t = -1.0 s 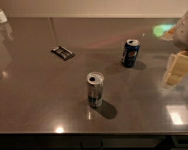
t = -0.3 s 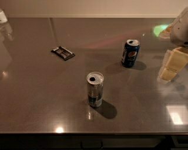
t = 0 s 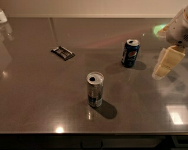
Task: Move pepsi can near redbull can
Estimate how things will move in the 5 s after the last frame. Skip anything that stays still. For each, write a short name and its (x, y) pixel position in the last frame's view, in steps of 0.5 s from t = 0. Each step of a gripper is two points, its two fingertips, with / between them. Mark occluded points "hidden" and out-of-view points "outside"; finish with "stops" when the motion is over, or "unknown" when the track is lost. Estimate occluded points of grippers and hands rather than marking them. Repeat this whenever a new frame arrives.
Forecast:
blue Pepsi can: (130, 53) (130, 53) (130, 53) (130, 53) (130, 53) (130, 53) (130, 53) (131, 53) (132, 52) (130, 57) (128, 63)
robot gripper: (156, 77)/(157, 35) (149, 68)/(155, 30) (143, 60)/(153, 28) (137, 57)/(148, 30) (131, 56)/(142, 32) (129, 57)/(138, 36) (128, 57)/(135, 40) (129, 54)/(134, 43) (131, 52)/(135, 41) (130, 59)/(133, 45) (129, 65)/(132, 49)

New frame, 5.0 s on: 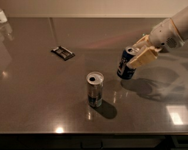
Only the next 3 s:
blue Pepsi can: (128, 63) (126, 71) (122, 79) (119, 83) (117, 86) (116, 86) (115, 87)
robot gripper: (129, 65)/(132, 49) (126, 75)/(127, 56) (122, 84)/(121, 64) (121, 89)/(118, 68) (119, 92)/(115, 70) (118, 92)/(113, 71) (116, 92)/(112, 71)

